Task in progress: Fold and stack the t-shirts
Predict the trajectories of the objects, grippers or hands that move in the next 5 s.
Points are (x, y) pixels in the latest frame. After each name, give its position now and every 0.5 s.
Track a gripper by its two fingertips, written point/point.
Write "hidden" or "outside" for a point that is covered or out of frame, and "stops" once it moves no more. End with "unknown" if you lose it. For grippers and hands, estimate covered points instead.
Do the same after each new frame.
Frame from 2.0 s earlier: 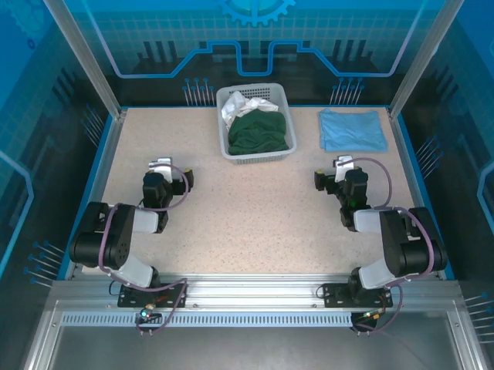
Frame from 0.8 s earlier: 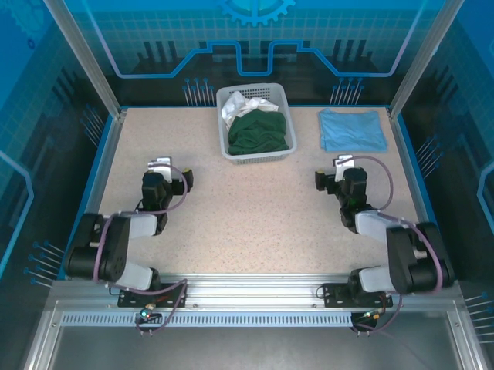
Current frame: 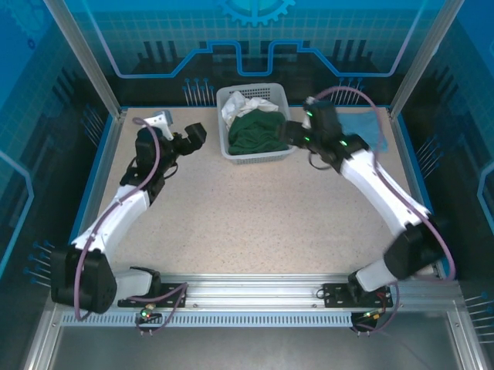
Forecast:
dark green t-shirt: (257, 133) (257, 133) (254, 132) (294, 173) (335, 214) (329, 214) (324, 213) (320, 213) (318, 214) (301, 211) (269, 200)
white plastic laundry basket: (255, 123) (255, 123) (255, 123) (241, 124) (226, 125) (202, 127) (178, 130) (160, 131) (138, 132) (125, 130) (123, 130)
crumpled white t-shirt: (252, 119) (252, 119) (252, 119) (238, 123) (224, 126) (199, 128) (174, 130) (155, 132) (134, 130) (125, 127) (125, 128)
robot's left gripper: (178, 134)/(200, 126) (198, 157)/(216, 147) (205, 162)/(222, 149) (231, 153)/(243, 146) (206, 153)/(208, 152) (129, 160)/(150, 151) (202, 139)/(223, 128) (206, 143)/(215, 139) (174, 153)/(178, 153) (146, 153)/(156, 155) (139, 138)/(166, 136)
robot's right gripper: (284, 131)/(305, 134) (239, 143)/(251, 143) (259, 129)/(259, 129) (335, 152)/(335, 152) (330, 180)/(330, 180) (317, 178)/(317, 178) (308, 181)/(308, 181) (307, 182)/(307, 182) (305, 183)/(305, 183) (286, 188)/(286, 188) (266, 176)/(266, 176)

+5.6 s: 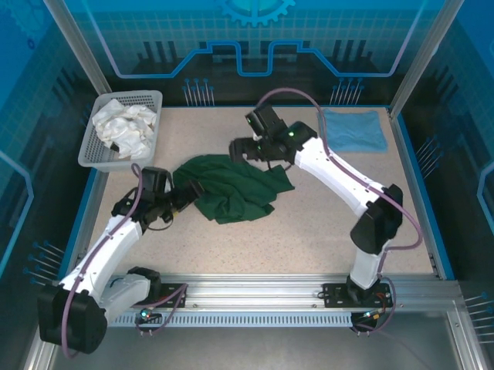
dark green t-shirt: (231, 187) (231, 187) (230, 187) (231, 186) (235, 181) (238, 177) (238, 174) stops
robot's left gripper: (180, 207)/(199, 191) (209, 233)/(225, 221) (216, 231)/(221, 228) (221, 224)/(230, 219) (223, 199)/(223, 199) (192, 153)/(192, 153) (188, 125)/(188, 125) (190, 87)/(208, 79) (177, 183)/(197, 172) (170, 202)/(181, 188) (168, 198)/(168, 198)
robot's right gripper: (236, 153)/(264, 152) (280, 182)/(296, 185) (268, 194)/(270, 195) (268, 189)/(269, 189) (275, 183)/(275, 183) (314, 154)/(314, 154) (321, 129)/(321, 129) (297, 92)/(313, 98) (270, 176)/(293, 173) (267, 179)/(280, 178) (277, 179)/(277, 179)

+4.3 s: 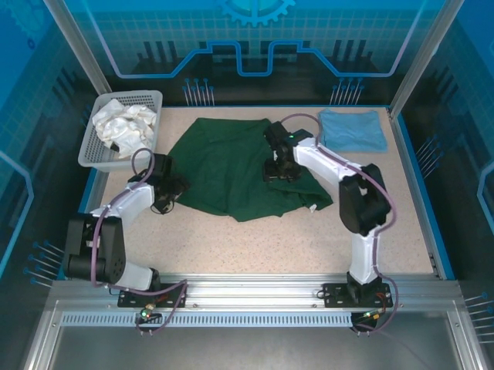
dark green t-shirt: (237, 169) (236, 170) (234, 174) (237, 173) (235, 175) stops
robot's left gripper: (168, 204)/(183, 188) (171, 197)/(172, 196) (160, 204)/(160, 204) (150, 207)/(150, 207) (145, 198)/(155, 183) (168, 214)/(180, 202) (163, 213)/(172, 200) (168, 208)/(170, 205) (166, 208)/(170, 202) (210, 207)/(218, 202) (251, 232)/(262, 228)
robot's right gripper: (269, 179)/(287, 178) (273, 181)/(275, 181) (283, 158)/(283, 158) (306, 109)/(306, 109) (307, 139)/(323, 148) (275, 229)/(284, 231) (262, 217)/(272, 219) (277, 217)/(277, 217) (299, 202)/(299, 202) (301, 197)/(301, 197) (297, 166)/(307, 174)

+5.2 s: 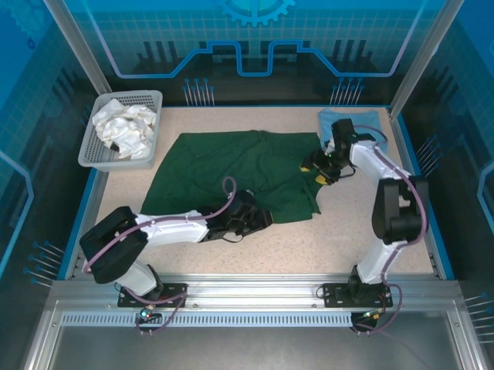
dark green t-shirt: (235, 178) (235, 178) (235, 178) (237, 185) (240, 191) (242, 194) (242, 194) (243, 188) (243, 183) stops
robot's left gripper: (258, 225)/(269, 221) (262, 218)/(271, 214) (260, 216)/(261, 216) (263, 214)/(263, 214) (261, 251)/(267, 250) (210, 200)/(221, 194) (197, 196)/(207, 188) (195, 194)/(206, 183) (169, 180)/(181, 163) (145, 225)/(150, 209) (149, 226)/(153, 212)
robot's right gripper: (303, 170)/(316, 179) (309, 211)/(318, 216) (305, 212)/(308, 213) (296, 211)/(309, 215) (301, 221)/(316, 225) (309, 193)/(320, 197) (295, 163)/(303, 165) (280, 139)/(292, 143) (291, 127)/(310, 135) (296, 246)/(313, 251) (290, 256)/(306, 260)

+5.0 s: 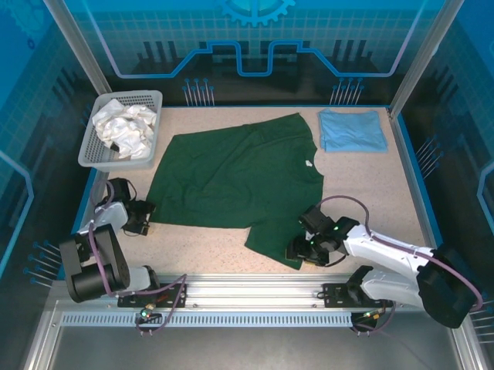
dark green t-shirt: (243, 183) (243, 183) (245, 183) (251, 183) (256, 187) (252, 177) (249, 167) (249, 167) (249, 168) (252, 172) (255, 178)
robot's left gripper: (149, 226)/(154, 212) (148, 226)/(152, 219) (152, 220)/(152, 219) (169, 222)/(169, 222) (168, 236)/(168, 236) (165, 197)/(165, 197) (155, 193)/(161, 183) (172, 180)/(180, 171) (177, 206)/(189, 197) (164, 208)/(178, 196) (191, 196)/(205, 188)
robot's right gripper: (290, 257)/(305, 261) (295, 261)/(302, 262) (301, 251)/(301, 251) (327, 255)/(327, 255) (332, 254)/(332, 254) (306, 192)/(306, 192) (282, 141)/(288, 144) (315, 163)/(327, 170) (317, 180)/(325, 186) (337, 192)/(345, 202) (316, 192)/(323, 197)

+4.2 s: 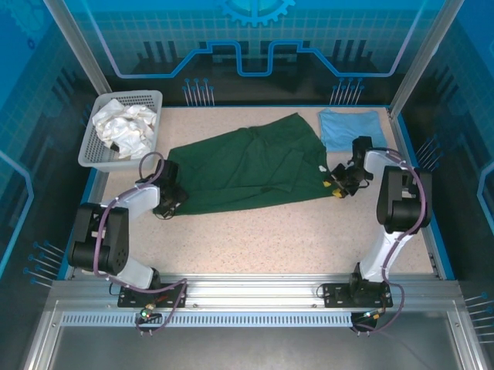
dark green t-shirt: (250, 169) (253, 175) (256, 181) (259, 187) (259, 190) stops
robot's left gripper: (169, 209)/(181, 199) (166, 202)/(180, 190) (195, 206)/(208, 198) (183, 220)/(197, 212) (176, 230)/(189, 219) (193, 180)/(207, 168) (195, 180)/(205, 168) (200, 182)/(208, 171) (202, 181)/(207, 175) (200, 179)/(205, 174) (196, 188)/(206, 177)
robot's right gripper: (326, 186)/(333, 193) (337, 189)/(347, 200) (314, 199)/(321, 204) (313, 219)/(321, 224) (315, 235)/(327, 243) (301, 186)/(313, 191) (288, 146)/(300, 152) (289, 138)/(302, 145) (297, 165)/(309, 171) (307, 169)/(319, 176) (312, 169)/(324, 176)

